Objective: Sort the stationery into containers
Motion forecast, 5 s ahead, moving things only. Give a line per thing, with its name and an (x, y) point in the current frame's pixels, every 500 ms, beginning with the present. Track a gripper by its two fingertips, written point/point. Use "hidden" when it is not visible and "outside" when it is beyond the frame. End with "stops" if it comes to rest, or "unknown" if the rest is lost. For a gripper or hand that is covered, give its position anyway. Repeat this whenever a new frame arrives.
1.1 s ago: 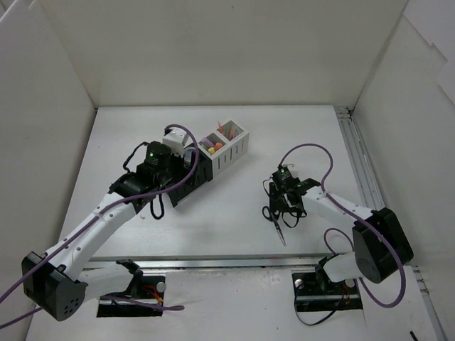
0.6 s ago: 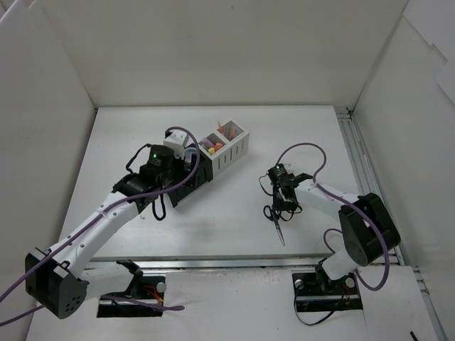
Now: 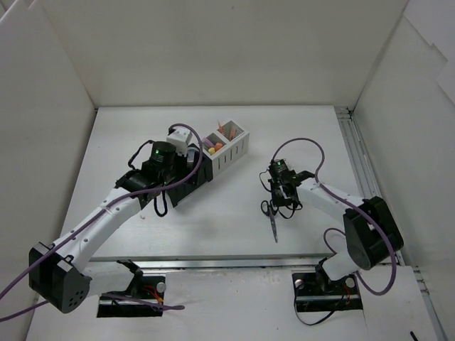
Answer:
black-handled scissors: (271, 217) (265, 195) (262, 186) (261, 186) (257, 183) (249, 184) (242, 191) (235, 181) hidden hidden hidden
robot's left gripper: (176, 164)/(201, 171) (230, 177)/(243, 190) (231, 174)/(245, 187) (223, 171)/(239, 185) (215, 173)/(233, 186) (226, 176)/(240, 190) (237, 182)/(246, 190) (242, 185)/(243, 185) (184, 139)/(185, 139) (159, 143)/(159, 143) (161, 155)/(163, 155)
robot's right gripper: (277, 205)/(277, 205) (268, 177)/(268, 177) (268, 180)/(271, 181) (269, 177)/(273, 178) (266, 175)/(266, 175) (258, 164)/(258, 164) (245, 176)/(245, 176) (239, 177)/(253, 171) (243, 174)/(266, 166) (251, 174)/(275, 168) (254, 177)/(278, 171)

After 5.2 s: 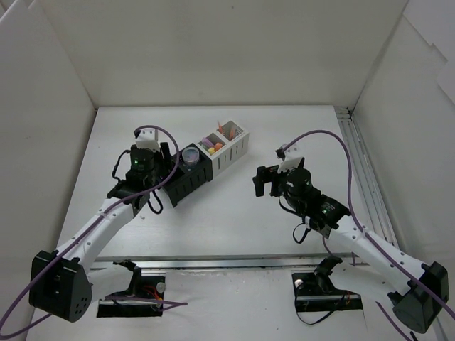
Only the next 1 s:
robot's left gripper: (156, 157)/(170, 156) (145, 162)/(171, 159) (118, 200)/(142, 185)
robot's right gripper: (254, 178)/(278, 172) (264, 178)/(289, 176) (281, 188)/(304, 193)

